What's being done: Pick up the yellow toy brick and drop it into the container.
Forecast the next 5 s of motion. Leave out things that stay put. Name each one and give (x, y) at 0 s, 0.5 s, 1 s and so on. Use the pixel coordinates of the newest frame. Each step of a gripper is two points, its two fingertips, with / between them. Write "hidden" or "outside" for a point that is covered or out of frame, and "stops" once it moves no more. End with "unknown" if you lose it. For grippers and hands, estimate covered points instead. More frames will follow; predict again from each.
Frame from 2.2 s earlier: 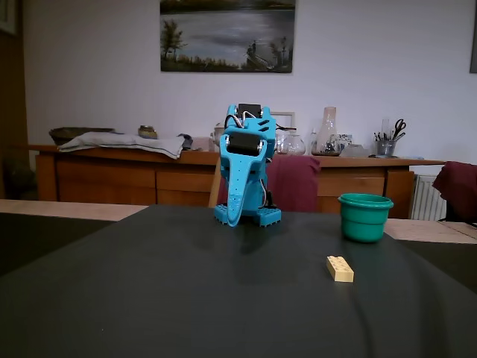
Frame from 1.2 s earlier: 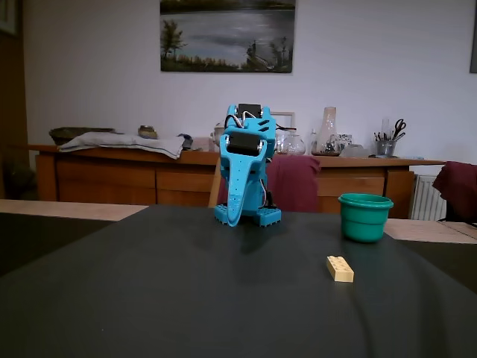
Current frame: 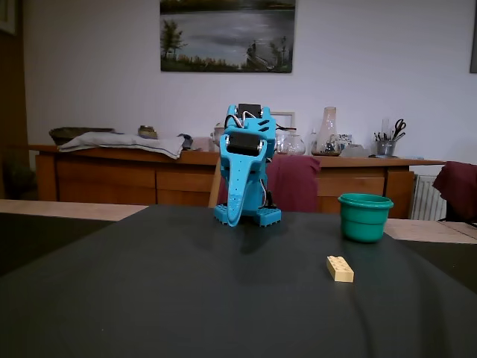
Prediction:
yellow toy brick: (340, 269) (340, 269) (340, 269) (340, 269) (340, 269) (340, 269) (340, 269) (340, 269) (340, 269) (346, 247) (353, 219)
gripper: (232, 218)/(232, 218) (245, 156)/(245, 156) (294, 116)/(294, 116) (323, 191)/(323, 191) (328, 223)/(328, 223) (326, 240)/(336, 240) (325, 254)/(363, 254) (307, 278)/(348, 280) (303, 276)/(343, 278) (304, 274)/(312, 274) (306, 238)/(314, 239)

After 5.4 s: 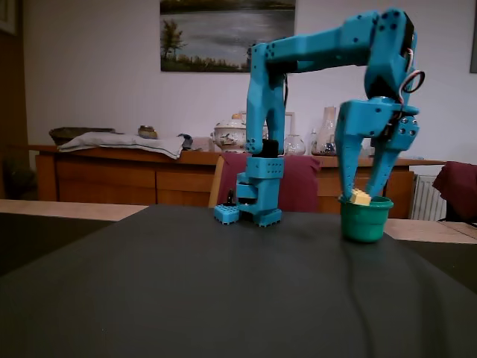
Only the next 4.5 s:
yellow toy brick: (359, 197) (364, 188) (369, 181) hidden hidden hidden hidden hidden hidden hidden
gripper: (352, 200)/(359, 201) (355, 195)/(361, 196) (363, 182)/(369, 183) (363, 181)/(369, 182) (368, 174)/(370, 174) (284, 22)/(285, 21) (257, 75)/(257, 75) (253, 146)/(253, 146) (253, 193)/(253, 193) (249, 221)/(249, 221)

